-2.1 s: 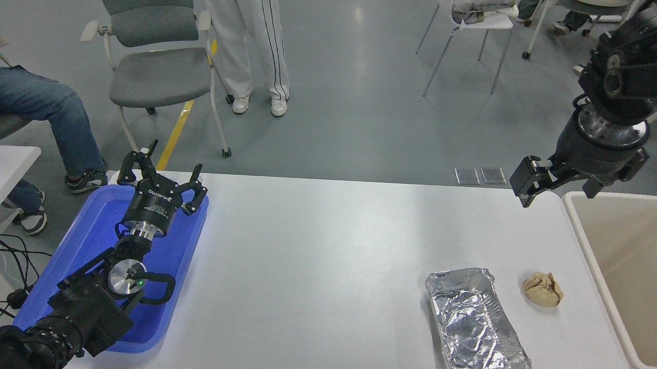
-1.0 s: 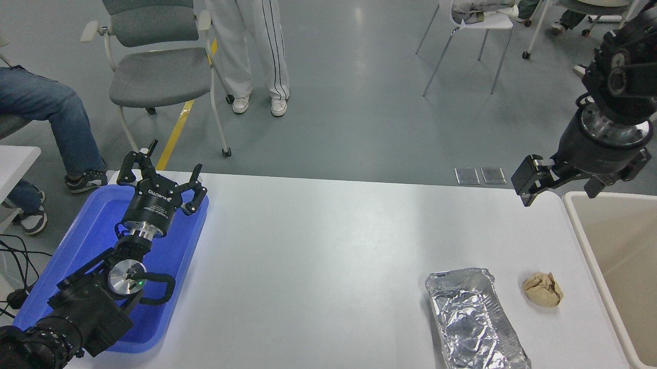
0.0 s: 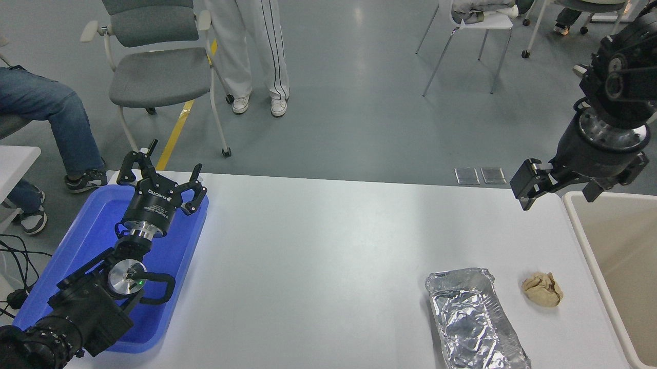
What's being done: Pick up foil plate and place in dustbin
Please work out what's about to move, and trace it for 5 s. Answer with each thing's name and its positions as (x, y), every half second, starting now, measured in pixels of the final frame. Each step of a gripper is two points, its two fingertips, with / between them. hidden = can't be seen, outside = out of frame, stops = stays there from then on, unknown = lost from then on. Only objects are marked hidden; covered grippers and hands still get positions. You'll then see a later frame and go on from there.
silver foil tray: (474, 321) (474, 321) (474, 321) (474, 321) (474, 321) (474, 321) (474, 321) (474, 321) (471, 320) (465, 319) (461, 307)
robot's right gripper: (531, 205)/(591, 197) (520, 212)/(578, 204) (517, 246)/(572, 241) (486, 272)/(532, 264) (478, 289)/(519, 280) (481, 315)/(520, 307) (483, 321)/(520, 315) (494, 325)/(509, 324) (502, 330)/(502, 330) (500, 330)/(500, 330) (498, 326)/(498, 326)

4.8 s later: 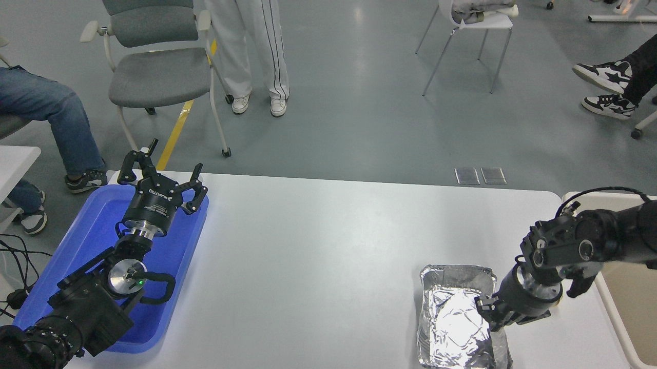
silver foil tray: (461, 318) (461, 295) (470, 239) (486, 187) (501, 156) (555, 155) (627, 174) (656, 214) hidden (655, 269) (654, 268)
robot's right gripper: (497, 330)/(497, 330) (498, 309)/(498, 309) (511, 248)/(511, 248) (525, 196)/(525, 196) (546, 164)/(546, 164) (594, 168)/(594, 168) outside outside outside outside outside

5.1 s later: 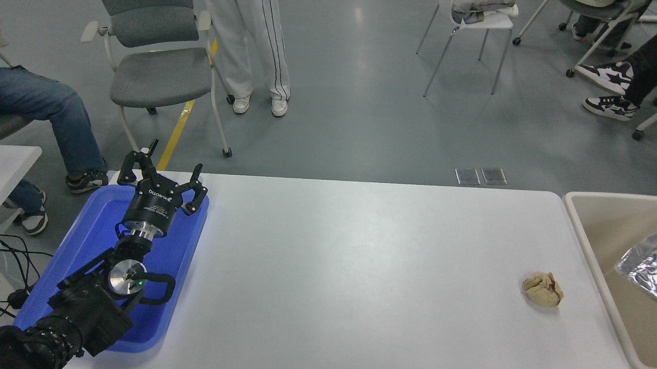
robot's right gripper: outside outside outside outside outside outside (647, 287)/outside (613, 297)/outside (615, 291)/outside (610, 240)/outside (544, 203)/(608, 199)

